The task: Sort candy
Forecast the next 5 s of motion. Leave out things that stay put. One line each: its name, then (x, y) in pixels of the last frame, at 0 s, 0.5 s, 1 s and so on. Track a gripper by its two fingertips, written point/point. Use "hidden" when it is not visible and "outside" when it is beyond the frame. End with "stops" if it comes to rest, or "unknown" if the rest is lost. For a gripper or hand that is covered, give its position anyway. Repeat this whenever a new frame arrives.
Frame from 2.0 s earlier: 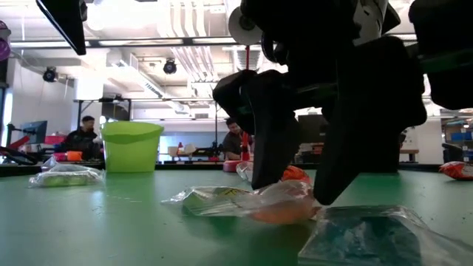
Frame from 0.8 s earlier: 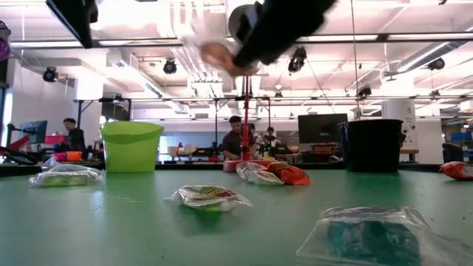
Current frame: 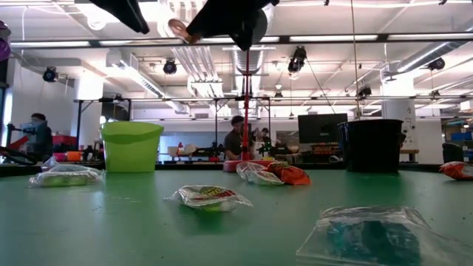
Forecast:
orange ring candy in clear wrapper: (183, 30) (184, 32) (184, 34) (183, 32) (182, 30) (180, 40) (166, 72) (148, 96) (134, 101) hidden hidden
robot's left gripper: (146, 32)/(141, 31) (159, 22)/(152, 23) (164, 17)/(156, 18) (172, 23)/(167, 24) (171, 26)/(170, 26) (172, 29)/(172, 29) (158, 67)/(158, 67) (142, 87)/(142, 87) (126, 93)/(126, 93) stops
robot's right gripper: (192, 34)/(192, 34) (192, 35)/(193, 35) (193, 38)/(193, 38) (191, 32)/(191, 33) (190, 30)/(190, 31) (187, 26)/(190, 33) (192, 27)/(198, 40) (209, 56)/(215, 65) (219, 70)/(224, 76) stops

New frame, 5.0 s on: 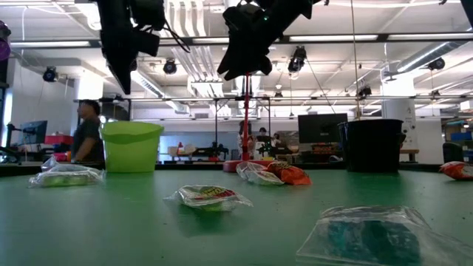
red ring candy in clear wrapper: (55, 167) (55, 167) (55, 167) (55, 167) (55, 167) (55, 167) (65, 157) (82, 141) (113, 107) (134, 84) (129, 89)
robot's left gripper: (127, 93)/(127, 91) (81, 108)/(77, 105) (60, 129)/(51, 126) (86, 129)/(76, 126) (74, 145)/(62, 142) (61, 160)/(46, 158) (59, 177)/(45, 177) (67, 167)/(66, 167) (120, 111)/(120, 111) (135, 81)/(135, 81) (130, 93)/(130, 93)
robot's right gripper: (221, 72)/(226, 77) (221, 72)/(226, 78) (226, 77)/(232, 83) (227, 78)/(233, 84) (229, 79)/(235, 85) (232, 81)/(237, 87) (231, 81)/(237, 87) (232, 81)/(237, 87) (232, 82)/(237, 87) (234, 83)/(240, 88) (238, 86)/(244, 91)

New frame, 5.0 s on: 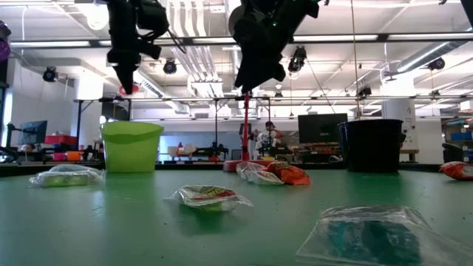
robot's left gripper: (130, 93)/(130, 93) (131, 94)/(131, 95) (147, 87)/(146, 85) (148, 81)/(146, 79) (145, 73)/(143, 70) (141, 65)/(139, 62) (136, 56)/(134, 53) stops
robot's right gripper: (238, 86)/(244, 91) (242, 88)/(247, 93) (302, 104)/(304, 107) (354, 85)/(353, 90) (399, 46)/(402, 55) (398, 23)/(403, 40) (390, 9)/(396, 31) (406, 40)/(410, 58) outside outside outside

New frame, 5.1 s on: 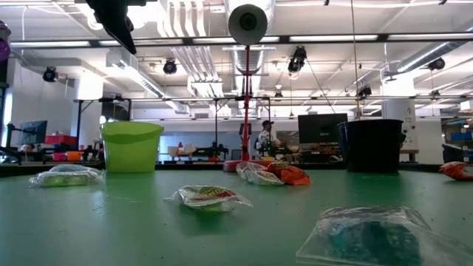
candy bar in dark red wrapper: hidden hidden hidden hidden hidden hidden hidden hidden (469, 62) (418, 79) (381, 94)
robot's right gripper: outside outside outside outside outside outside outside outside outside (410, 83)/(410, 83) (375, 95)/(375, 95)

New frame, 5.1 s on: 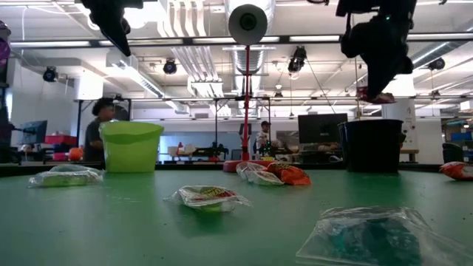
candy bar in dark red wrapper: (375, 96) (364, 95) (367, 106) hidden hidden hidden hidden hidden hidden hidden hidden
robot's left gripper: (128, 55)/(127, 52) (128, 55)/(127, 52) (128, 58)/(129, 56) (127, 58)/(129, 58) (127, 59)/(129, 58) (130, 58)/(132, 56) (136, 55)/(140, 53) stops
robot's right gripper: (372, 97)/(372, 97) (362, 95)/(362, 95) (365, 107)/(365, 107) (366, 113)/(367, 113) (352, 95)/(357, 96) (326, 72)/(330, 76) (306, 69)/(310, 76) (293, 71)/(299, 84) (284, 88)/(291, 100) (285, 133)/(294, 143) (274, 149)/(285, 156)

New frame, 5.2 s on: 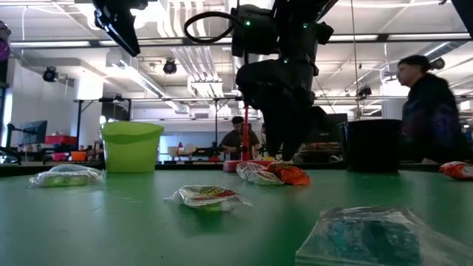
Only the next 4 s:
candy in orange wrapper: (288, 174) (288, 174) (288, 174) (289, 174) (290, 173) (256, 118) (221, 56) (205, 25) (205, 25)
robot's left gripper: (135, 56)/(138, 54) (135, 56)/(138, 54) (135, 56)/(138, 54) (137, 55)/(140, 53) (137, 55)/(140, 53) (141, 51)/(143, 44) (162, 41)/(158, 24) (193, 28)/(189, 11) (194, 29)/(188, 11)
robot's right gripper: (274, 153)/(286, 159) (278, 157)/(290, 162) (279, 162)/(290, 166) (286, 175)/(297, 178) (293, 179)/(296, 180) (278, 139)/(281, 141) (217, 49)/(219, 53) (207, 27)/(210, 31) (208, 29)/(211, 33)

